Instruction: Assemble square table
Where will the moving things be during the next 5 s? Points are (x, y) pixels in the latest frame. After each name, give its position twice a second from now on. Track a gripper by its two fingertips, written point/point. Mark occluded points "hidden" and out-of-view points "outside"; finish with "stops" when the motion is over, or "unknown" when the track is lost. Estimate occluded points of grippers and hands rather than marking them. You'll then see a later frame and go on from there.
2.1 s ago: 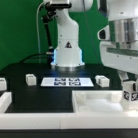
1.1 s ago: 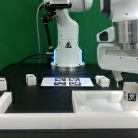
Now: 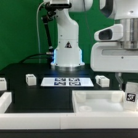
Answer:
gripper: (127, 89)/outside (128, 87)/(137, 90) (133, 87)/(135, 91) (127, 86)/outside (121, 87)/outside (115, 91)/outside (123, 90)/(136, 91) (126, 89)/(134, 92) (128, 89)/(129, 92) (128, 88)/(127, 93) (129, 71)/(130, 75)

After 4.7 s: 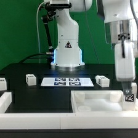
gripper: (128, 87)/(128, 94) (129, 67)/(130, 70) (128, 69)/(130, 72) (127, 65)/(132, 68) (122, 65)/(136, 67) (123, 71)/outside (122, 73)/outside (117, 73)/outside (114, 73)/(135, 71) (103, 72)/(121, 70) (103, 73)/(120, 71)

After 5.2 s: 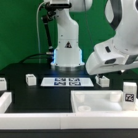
white tagged table leg: (103, 81) (103, 81) (103, 81) (103, 81) (103, 81) (102, 78) (102, 64) (97, 63) (97, 58) (93, 60) (76, 55)
gripper: (102, 77)/(118, 74) (101, 77)/(117, 74) (99, 78)/(115, 76) (98, 82)/(113, 80) (101, 82)/(108, 81) (101, 82)/(108, 81) (98, 59)/(106, 58) (95, 60)/(103, 59) (93, 52)/(103, 51) (87, 52)/(98, 51) (70, 45)/(82, 46)

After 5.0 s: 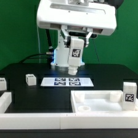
white tagged table leg: (76, 55) (71, 62) (72, 68) (77, 74) (79, 83) (84, 89) (87, 94) (86, 95) stops
gripper: (70, 45)/(82, 46) (62, 52)/(74, 54) (81, 58)/(94, 58) (69, 63)/(81, 64) (72, 72)/(83, 72) (78, 79)/(89, 79) (80, 84)/(92, 83) (79, 84)/(93, 84) (73, 85)/(99, 84) (74, 86)/(100, 83) (81, 88)/(106, 84)

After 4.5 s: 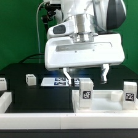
gripper: (74, 86)/(100, 83) (81, 88)/(106, 84) (75, 88)/(101, 83) (68, 91)/(94, 88) (76, 90)/(87, 89) (78, 90)/(84, 91) (82, 90)/(86, 92) (81, 90)/(102, 90) (72, 91)/(98, 88) (79, 90)/(90, 90) (86, 88)/(92, 90)

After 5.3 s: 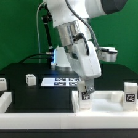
gripper: (87, 89)/(90, 92) (82, 89)/(95, 92) (74, 91)/(100, 89) (79, 93)/(92, 92) (81, 92)/(90, 92) (89, 90)/(90, 93) (82, 90)/(95, 92) (78, 90)/(102, 88) (82, 90)/(94, 90) (85, 89)/(92, 91) (88, 90)/(89, 93)

